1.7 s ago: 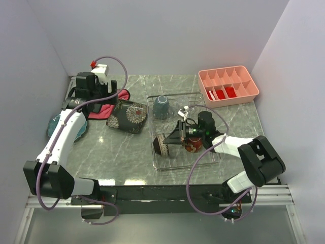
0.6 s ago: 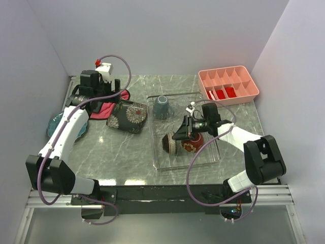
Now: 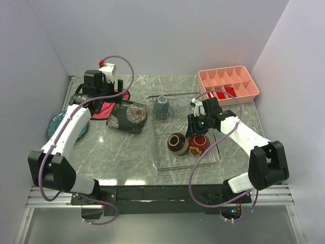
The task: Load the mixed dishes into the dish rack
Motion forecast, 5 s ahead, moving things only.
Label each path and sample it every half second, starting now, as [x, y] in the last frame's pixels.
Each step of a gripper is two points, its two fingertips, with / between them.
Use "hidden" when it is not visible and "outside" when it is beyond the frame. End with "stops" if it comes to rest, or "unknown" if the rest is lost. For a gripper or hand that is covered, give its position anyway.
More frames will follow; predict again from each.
red bowl: [199, 145] [200, 150] [200, 154] stops
black floral square plate: [127, 116] [127, 116] [127, 116] [127, 116] [127, 116] [127, 116] [128, 117] [127, 121] [122, 130] [118, 139] [117, 138]
robot's left gripper: [107, 93]/[123, 96] [107, 92]/[123, 95] [97, 86]/[115, 90] [79, 122]/[95, 129] [96, 117]/[105, 119] [105, 114]/[111, 115] [112, 116]/[113, 116] [110, 109]/[111, 109] [102, 123]/[103, 123] [105, 126]/[105, 127] [105, 126]/[106, 127]
robot's right gripper: [186, 137]/[191, 136] [191, 143]/[196, 141] [187, 134]/[192, 130] [175, 121]/[184, 115] [167, 119]/[177, 113] [171, 111]/[182, 107] [173, 109]/[184, 105] [172, 111]/[182, 106] [150, 122]/[154, 108] [133, 123]/[135, 111] [122, 130]/[123, 121]

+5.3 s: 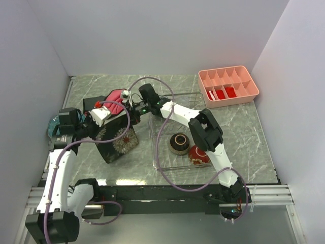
black floral square plate: [116, 138] [118, 124] [163, 80] [207, 93] [204, 108] [201, 114] [199, 116] [196, 118] stops
robot's left gripper: [104, 125]/[104, 126] [72, 95]/[91, 100] [74, 71]/[95, 73] [88, 71]/[107, 76] [89, 75]/[108, 79] [89, 83]/[108, 87] [89, 88]/[108, 92] [88, 88]/[107, 92] [73, 101]/[92, 104] [76, 124]/[90, 126] [79, 129]/[87, 131]
robot's right gripper: [121, 127]/[122, 126] [127, 114]/[128, 113] [177, 78]/[179, 78] [221, 93]/[222, 93] [216, 107]/[218, 108] [214, 113]/[215, 113] [206, 118]/[207, 118] [195, 111]/[213, 113] [184, 86]/[204, 86] [163, 97]/[179, 94] [159, 100]/[174, 98]

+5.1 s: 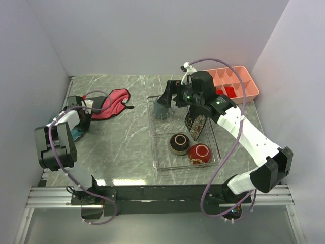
teal scalloped plate: [67, 126] [74, 126] [85, 126] [94, 126] [96, 131] [96, 134] [96, 134] [96, 134] [92, 134] [116, 101] [161, 88]
robot's left gripper: [79, 129]/[85, 130] [83, 132]/[84, 132] [104, 136]/[105, 137] [104, 137]/[105, 138] [100, 143]/[101, 144] [99, 146]/[100, 147] [100, 146]/[100, 146] [100, 144]/[101, 144] [100, 144]/[102, 145] [57, 95]/[81, 100] [77, 96]/[98, 101]
robot's right gripper: [159, 100]/[173, 99] [157, 103]/[171, 102] [153, 108]/[167, 106] [152, 113]/[166, 111] [134, 110]/[147, 110] [112, 121]/[124, 123] [108, 126]/[118, 130] [104, 128]/[111, 132] [107, 133]/[107, 133] [120, 105]/[121, 105] [177, 78]/[179, 78]

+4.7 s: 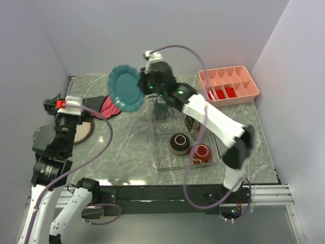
teal scalloped plate: [125, 88] [179, 88] [194, 101] [190, 105] [186, 109] [182, 114] [181, 114] [179, 114] stops
robot's left gripper: [62, 93]/[86, 97] [78, 96]/[99, 100] [81, 96]/[102, 100] [78, 101]/[99, 104] [74, 104]/[95, 106] [76, 108]/[97, 110] [80, 109]/[100, 110] [81, 109]/[101, 111] [82, 110]/[102, 112] [80, 115]/[100, 119] [73, 129]/[87, 132]
robot's right gripper: [139, 84]/[140, 84] [192, 85]/[193, 85] [205, 97]/[207, 96] [197, 103]/[198, 103] [192, 107]/[193, 107] [190, 107]/[191, 107] [188, 105]/[190, 105] [180, 106]/[184, 105] [171, 110]/[184, 106] [179, 94]/[198, 91] [174, 100]/[193, 94]

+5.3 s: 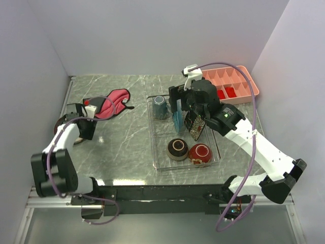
cream plate with dark red rim: [74, 128] [72, 128] [76, 131] [88, 140] [93, 143] [95, 143] [96, 142] [102, 132] [120, 121] [142, 110] [154, 107]
robot's left gripper: [79, 134]/[90, 137] [83, 134]/[89, 136] [85, 137]/[85, 137] [95, 154]/[96, 154] [100, 159]/[100, 159] [100, 158]/[100, 159] [101, 157]/[102, 157] [95, 142]/[103, 153] [72, 116]/[92, 123] [75, 109]/[94, 112] [73, 113]/[93, 116]
robot's right gripper: [170, 99]/[188, 93] [162, 103]/[180, 96] [150, 104]/[168, 98] [126, 114]/[139, 112] [111, 128]/[122, 129] [109, 135]/[122, 138] [106, 139]/[116, 141] [110, 134]/[112, 134] [135, 89]/[139, 89] [156, 99]/[160, 98] [163, 105]/[167, 105]

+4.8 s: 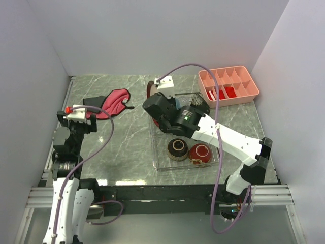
cream plate with dark red rim: [154, 104] [154, 110] [154, 115] [153, 116] [153, 116] [152, 118] [151, 119] stops
robot's left gripper: [73, 111]/[93, 113] [73, 117]/[94, 119] [74, 121]/[94, 124] [74, 121]/[94, 124] [75, 121]/[95, 124] [75, 121]/[95, 124] [76, 121]/[96, 124] [78, 121]/[98, 125] [80, 121]/[99, 125] [78, 121]/[98, 124] [83, 105]/[103, 109]
robot's right gripper: [163, 105]/[167, 104] [163, 110]/[167, 109] [160, 114]/[163, 114] [150, 117]/[163, 114] [153, 119]/[157, 118] [161, 118]/[163, 117] [156, 121]/[159, 120] [155, 122]/[158, 121] [142, 130]/[156, 126] [140, 126]/[158, 118] [187, 98]/[207, 96]

